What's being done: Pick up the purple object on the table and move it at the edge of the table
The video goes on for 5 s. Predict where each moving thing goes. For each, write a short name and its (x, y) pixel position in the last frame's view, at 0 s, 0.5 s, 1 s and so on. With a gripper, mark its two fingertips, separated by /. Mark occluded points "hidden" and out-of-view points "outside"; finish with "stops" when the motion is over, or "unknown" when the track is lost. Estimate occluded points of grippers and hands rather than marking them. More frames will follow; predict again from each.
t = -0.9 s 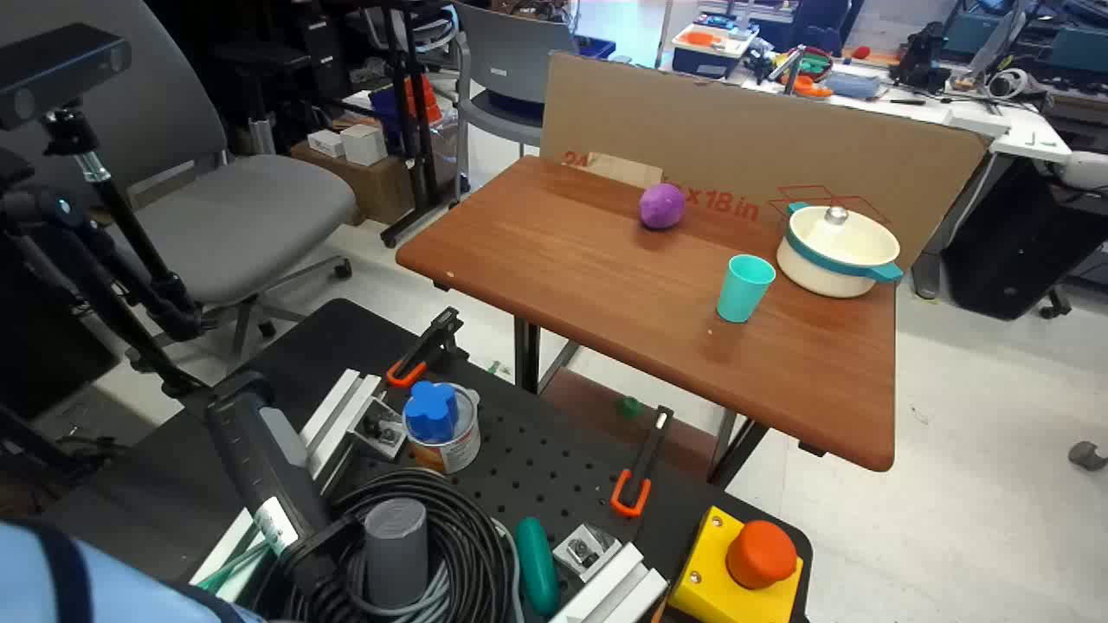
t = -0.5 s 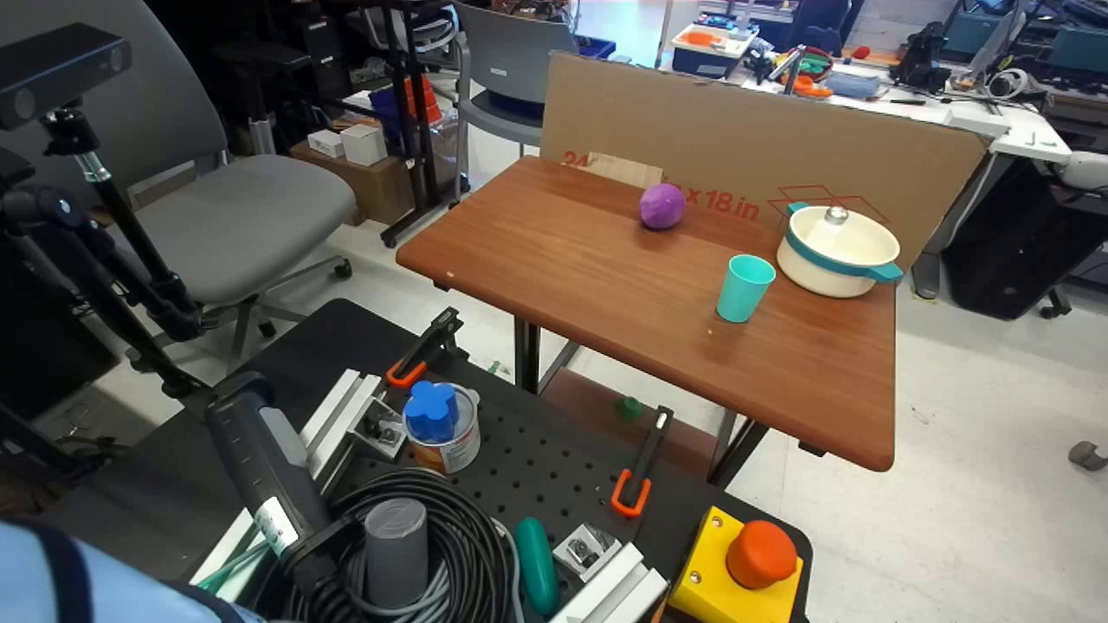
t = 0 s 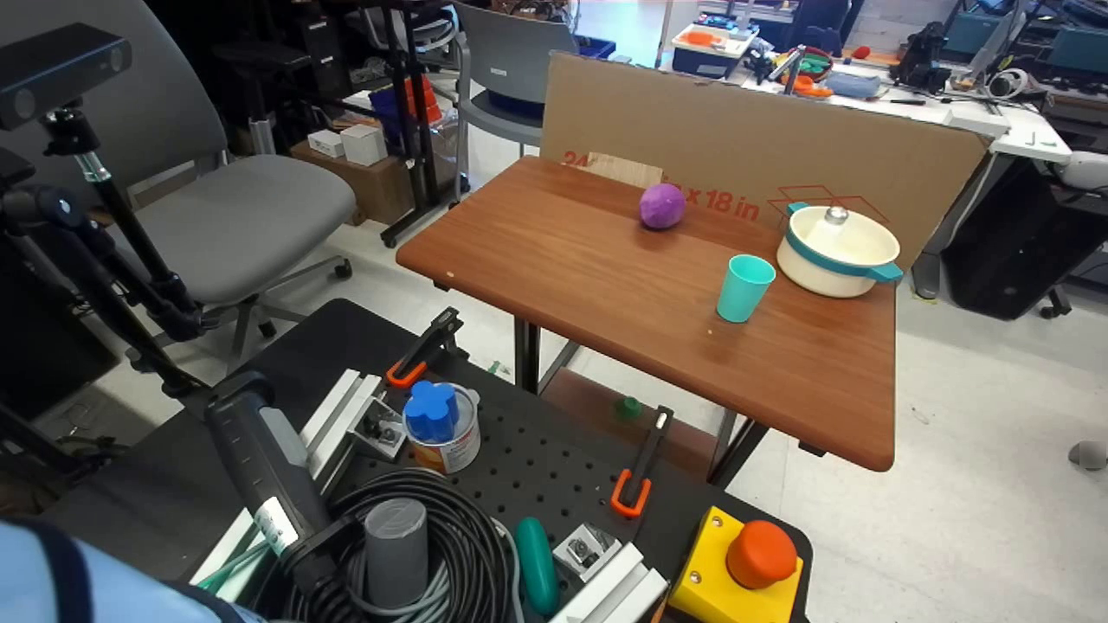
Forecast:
purple plush ball: (661, 206) (661, 206) (661, 206) (661, 206) (661, 206) (661, 206) (653, 199) (616, 182) (557, 194) (554, 232) (552, 265)
gripper: outside (494, 20)/outside (648, 93)/(590, 54) (681, 150)/(629, 119) (690, 193)/(643, 167) (681, 223)/(638, 201) (664, 224)/(641, 213) (624, 187)/(611, 185) (550, 221)/(534, 219) (550, 273)/(535, 270) (572, 286)/(526, 276)

